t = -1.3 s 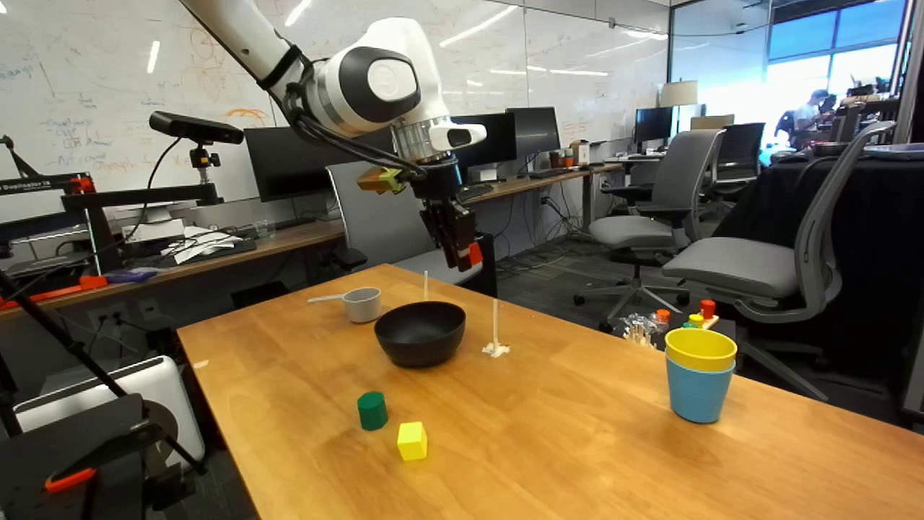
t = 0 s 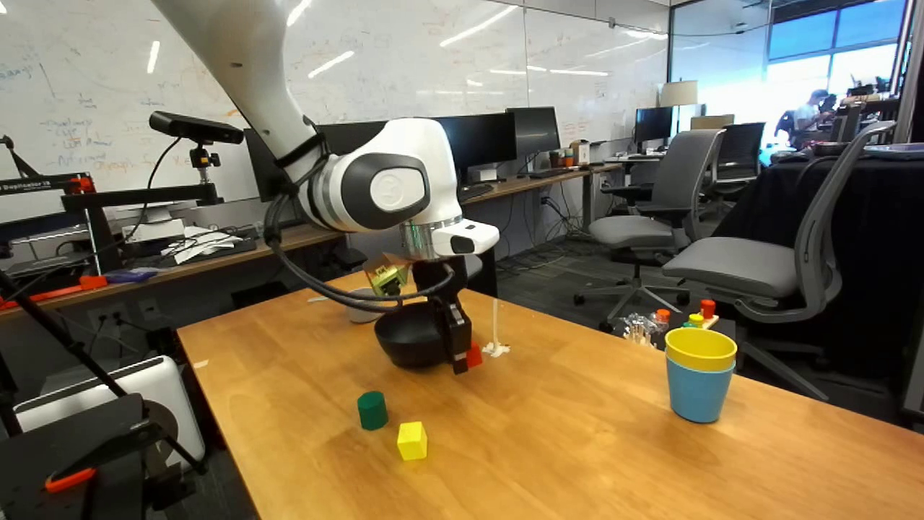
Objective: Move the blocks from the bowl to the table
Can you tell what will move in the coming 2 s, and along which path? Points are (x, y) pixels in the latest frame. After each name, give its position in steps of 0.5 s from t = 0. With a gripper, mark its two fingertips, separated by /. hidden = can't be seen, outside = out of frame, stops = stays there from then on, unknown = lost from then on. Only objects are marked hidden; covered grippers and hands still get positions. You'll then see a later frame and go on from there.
red cube block: (469, 355) (478, 387) stops
gripper: (462, 372)/(455, 364) (471, 405)/(464, 396) (470, 401)/(458, 386) (476, 349)/(454, 329) (434, 262)/(407, 258)

